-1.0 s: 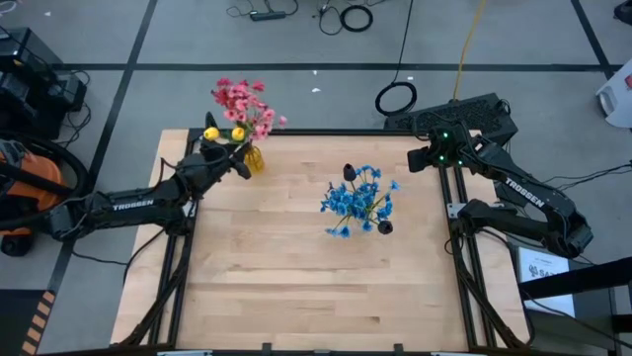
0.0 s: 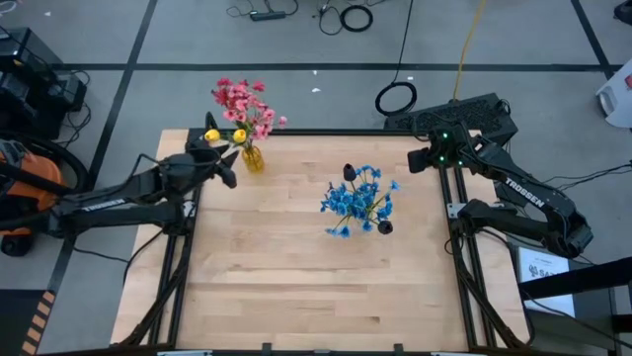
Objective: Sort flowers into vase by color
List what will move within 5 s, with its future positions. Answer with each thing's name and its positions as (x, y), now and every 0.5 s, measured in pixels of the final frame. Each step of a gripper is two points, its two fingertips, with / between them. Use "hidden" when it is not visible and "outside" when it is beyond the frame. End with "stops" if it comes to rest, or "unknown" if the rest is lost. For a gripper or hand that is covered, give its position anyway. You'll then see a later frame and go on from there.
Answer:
robot's left gripper: (231, 145)/(239, 151) (253, 174)/(257, 182) (251, 187)/(256, 195) (259, 206)/(258, 217) (254, 204)/(254, 216) (247, 199)/(247, 210) stops
robot's right gripper: (414, 156)/(414, 156) (416, 161)/(416, 161) (416, 161)/(416, 161) (416, 161)/(416, 161) (415, 164)/(415, 164) (417, 166)/(417, 166) (403, 171)/(403, 171) (390, 199)/(390, 199) (398, 201)/(398, 201) (396, 212)/(396, 212) (397, 209)/(397, 209)

